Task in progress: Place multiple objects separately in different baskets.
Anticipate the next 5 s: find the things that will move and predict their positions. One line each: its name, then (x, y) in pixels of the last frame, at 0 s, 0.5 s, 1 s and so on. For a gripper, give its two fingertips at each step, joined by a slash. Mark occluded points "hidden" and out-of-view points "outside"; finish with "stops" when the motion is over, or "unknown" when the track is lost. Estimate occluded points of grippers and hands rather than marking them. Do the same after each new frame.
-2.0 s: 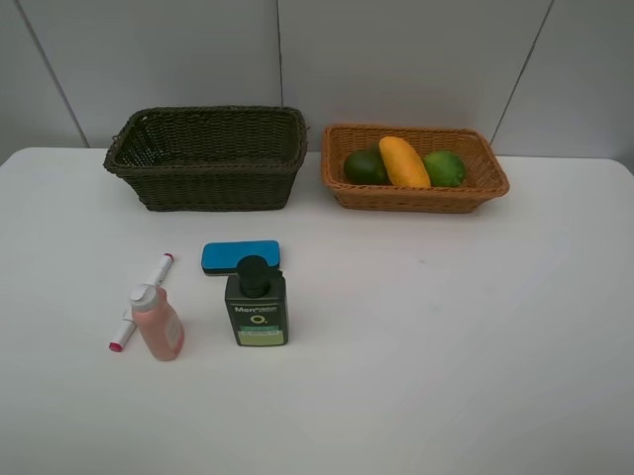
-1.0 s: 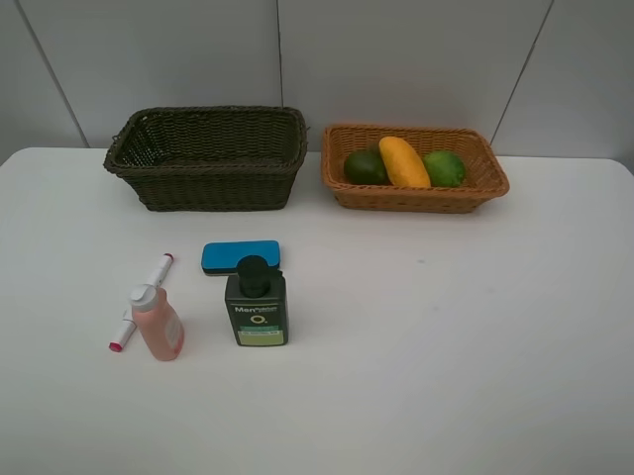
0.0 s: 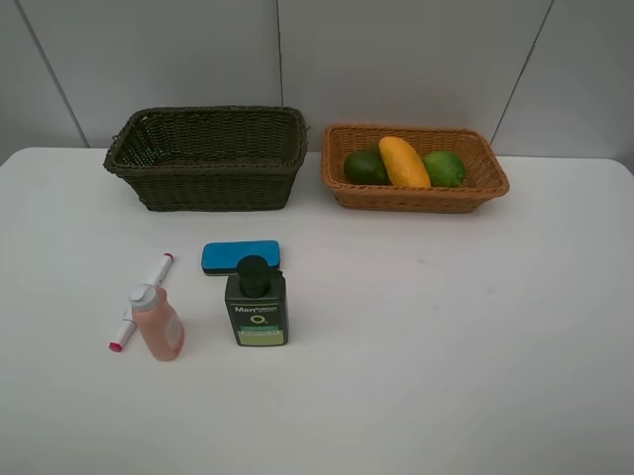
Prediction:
dark green pump bottle: (257, 303) (257, 303) (257, 303) (257, 303) (257, 303) (257, 303) (257, 303) (258, 302) (263, 300) (270, 246) (225, 151)
left gripper: outside outside (143, 192)/(124, 128) (217, 249)/(209, 208) (239, 281)/(234, 244) (248, 307)/(244, 269) (258, 332)/(255, 294) (256, 318)/(256, 298) (260, 313)/(261, 295) (267, 256)/(270, 240) (225, 160)/(231, 148)

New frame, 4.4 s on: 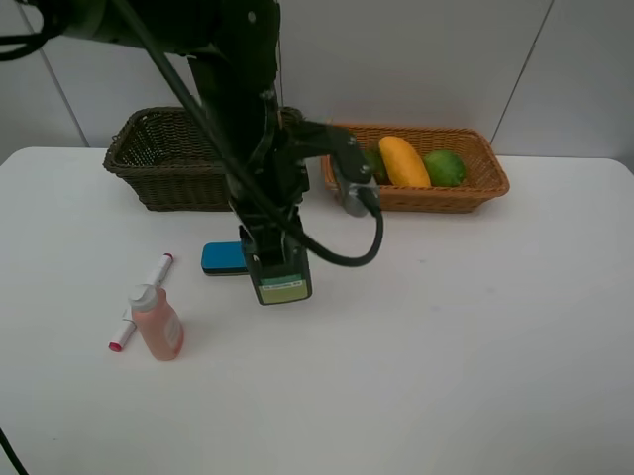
dark green pump bottle: (275, 257) (231, 162) (186, 67) (175, 108) (175, 132) (193, 134) (187, 135) stops
left gripper: (272, 267)/(274, 251) (230, 171)/(236, 159) (188, 75)/(197, 67) (176, 117)/(186, 109) (171, 144)/(183, 133) (174, 151)/(192, 132) (174, 150)/(194, 130) (144, 113)/(167, 116) (121, 159)/(160, 172) (104, 227)/(161, 244) (117, 267)/(171, 281)

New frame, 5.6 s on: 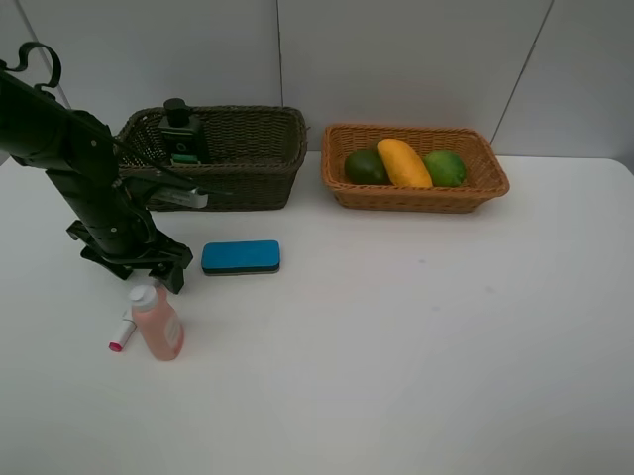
white marker with red ends: (142, 302) (133, 305) (133, 305) (121, 292) (112, 234) (142, 164) (172, 115) (196, 133) (204, 133) (215, 153) (226, 173)
left gripper: (125, 278)/(175, 292) (148, 282)/(159, 285) (149, 282)/(158, 285) (142, 269)/(150, 273) (139, 217)/(148, 222) (177, 159)/(187, 162) (211, 121)/(220, 123) (227, 146)/(236, 146) (230, 142)/(240, 141) (227, 138)/(241, 136) (224, 134)/(243, 131)

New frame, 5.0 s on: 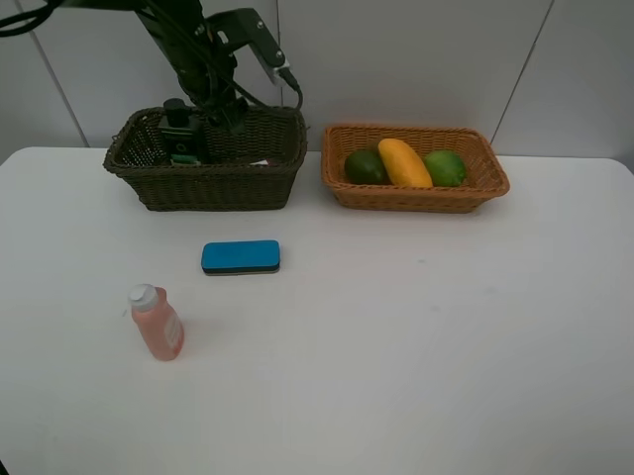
blue whiteboard eraser: (241, 257) (241, 257) (241, 257) (241, 257) (241, 257) (241, 257) (240, 258) (240, 253) (240, 242) (235, 208) (227, 154)
left gripper: (224, 134)/(243, 131) (240, 172)/(251, 160) (257, 209)/(258, 189) (267, 248)/(264, 223) (259, 273)/(258, 244) (267, 277)/(264, 249) (267, 279)/(265, 253) (267, 273)/(265, 248) (268, 262)/(266, 237) (265, 229)/(264, 205) (253, 178)/(256, 156)

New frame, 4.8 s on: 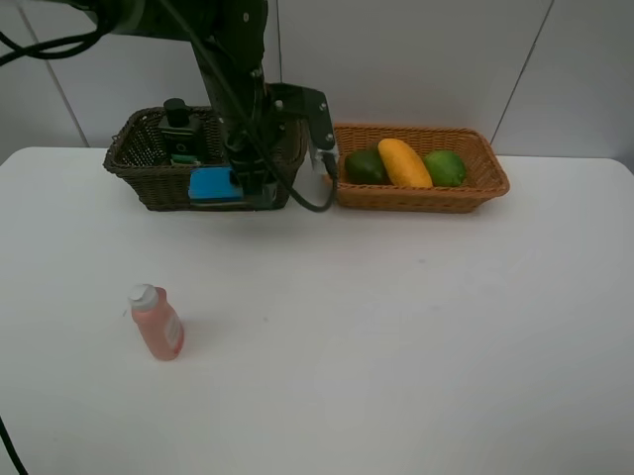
blue whiteboard eraser: (230, 184) (222, 117) (219, 113) (226, 135) (232, 157) (237, 171) stops
left gripper: (261, 207)/(261, 183) (244, 144)/(251, 122) (239, 140)/(248, 119) (238, 142)/(248, 121) (237, 144)/(248, 123) (233, 141)/(246, 123) (223, 129)/(240, 120) (214, 117)/(234, 116) (170, 135)/(194, 143) (115, 207)/(181, 222) (109, 267)/(180, 279)

